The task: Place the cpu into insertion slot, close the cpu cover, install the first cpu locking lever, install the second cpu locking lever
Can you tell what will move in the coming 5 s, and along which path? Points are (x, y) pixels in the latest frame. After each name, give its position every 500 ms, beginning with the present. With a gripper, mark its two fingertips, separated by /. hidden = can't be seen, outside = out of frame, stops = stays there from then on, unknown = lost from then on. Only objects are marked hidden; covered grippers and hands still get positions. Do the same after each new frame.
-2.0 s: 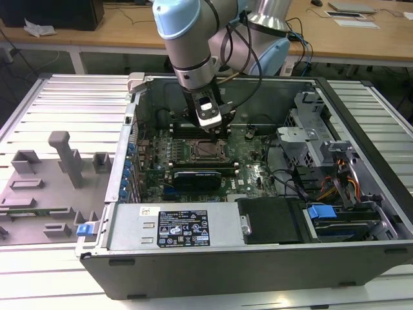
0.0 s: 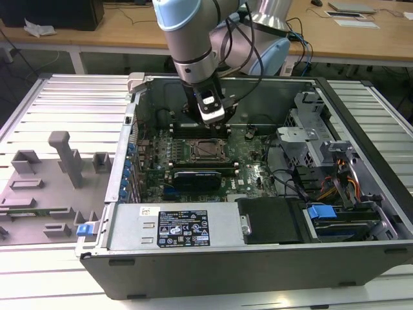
gripper: (216, 135)/(216, 135) (217, 131)/(216, 131) (217, 125)/(217, 125) (216, 125)/(216, 125) (211, 126)/(211, 126) (208, 127)/(207, 127) (208, 130)/(207, 130) (208, 131)/(208, 131) (208, 133)/(207, 133) (208, 138)/(207, 138) (208, 140)/(208, 140)

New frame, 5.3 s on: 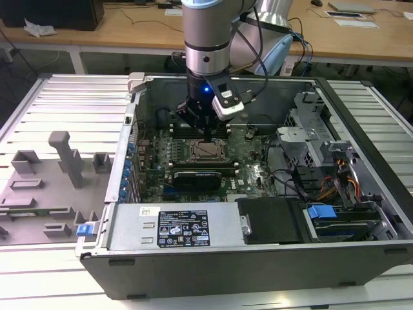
gripper: (208, 140)/(208, 140) (208, 141)/(207, 141) (208, 142)/(207, 142) (208, 142)/(207, 142) (208, 142)/(207, 142) (208, 142)/(207, 142) (208, 141)/(207, 141) (208, 144)/(208, 144) (208, 148)/(208, 148) (209, 150)/(208, 150) (206, 152)/(205, 152)

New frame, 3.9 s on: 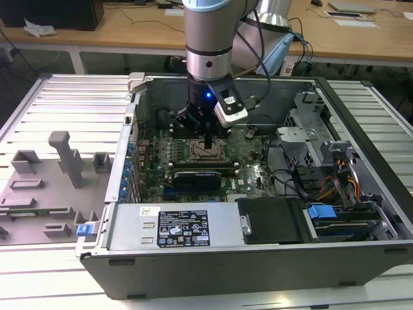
gripper: (208, 147)/(208, 147) (209, 150)/(208, 150) (207, 151)/(206, 151) (203, 153)/(202, 153) (201, 154)/(201, 154) (201, 155)/(200, 155) (200, 154)/(200, 154) (199, 154)/(199, 154) (198, 155)/(198, 155) (196, 156)/(196, 156) (194, 157)/(194, 157)

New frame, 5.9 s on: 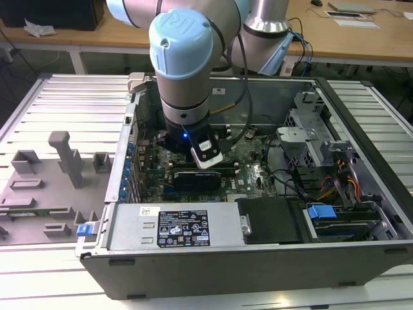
gripper: (191, 158)/(190, 158) (190, 158)/(190, 158) (189, 157)/(188, 157) (188, 158)/(188, 158) (188, 159)/(187, 159) (188, 159)/(188, 158) (188, 156)/(188, 156) (194, 155)/(194, 155) (201, 155)/(201, 155) (205, 155)/(205, 155) (208, 155)/(208, 155)

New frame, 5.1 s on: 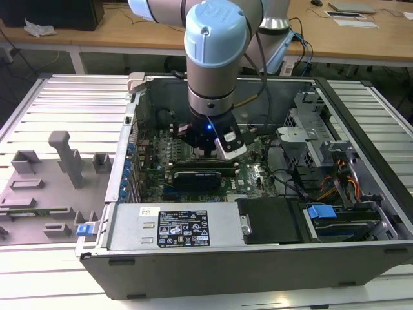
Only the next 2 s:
gripper: (208, 154)/(208, 154) (207, 150)/(207, 150) (207, 148)/(207, 148) (207, 147)/(207, 147) (207, 144)/(207, 144)

